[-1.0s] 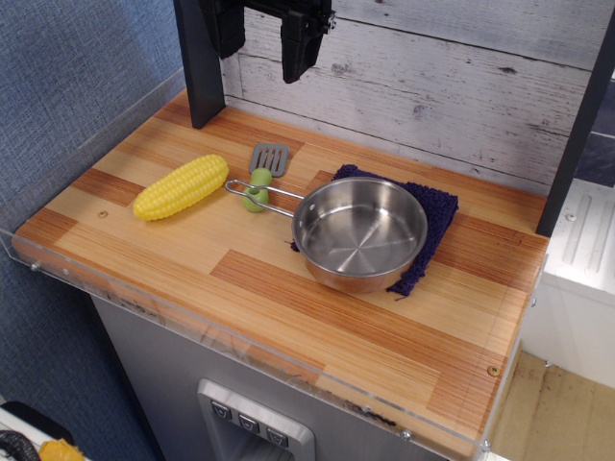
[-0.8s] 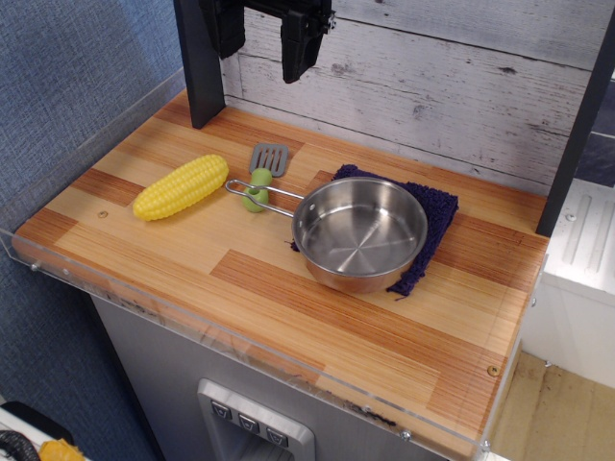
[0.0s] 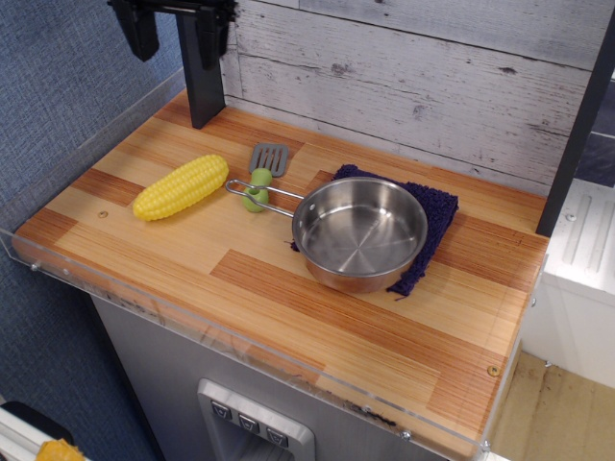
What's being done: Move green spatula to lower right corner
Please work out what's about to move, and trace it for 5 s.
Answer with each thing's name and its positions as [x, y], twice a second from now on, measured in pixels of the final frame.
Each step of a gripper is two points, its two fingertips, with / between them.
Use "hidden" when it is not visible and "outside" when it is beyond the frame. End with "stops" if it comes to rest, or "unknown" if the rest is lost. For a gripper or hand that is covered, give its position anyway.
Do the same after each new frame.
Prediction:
green-handled spatula with grey blade: [264, 176] [264, 176] [264, 176] [265, 176] [267, 177] [266, 168] [220, 109] [205, 61] [281, 137] [375, 242] [434, 315]
black robot gripper: [145, 59]/[209, 68] [182, 100]/[245, 110] [234, 142]/[299, 155] [245, 165]/[305, 179] [242, 188]/[300, 203] [247, 178]/[279, 187] [201, 131]/[233, 136] [184, 83]/[220, 92] [258, 168]/[294, 177] [348, 275]/[385, 289] [406, 341]/[445, 360]

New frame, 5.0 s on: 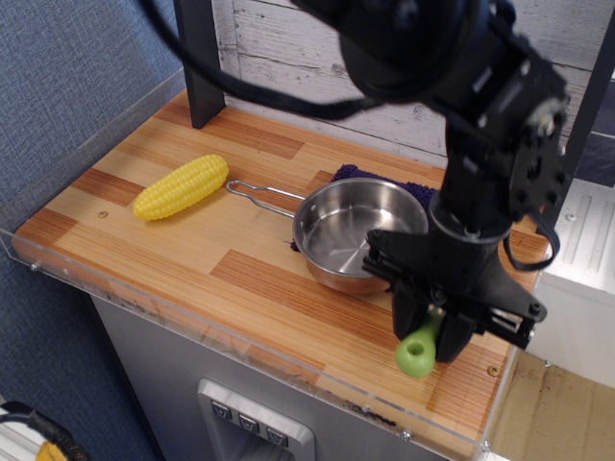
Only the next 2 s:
green-handled spatula with grey blade: [434, 315] [419, 333] stops
black robot gripper: [406, 341]/[445, 360] [386, 345]/[429, 365] [366, 307]/[445, 336] [338, 153]/[426, 166] [220, 53]/[293, 65]

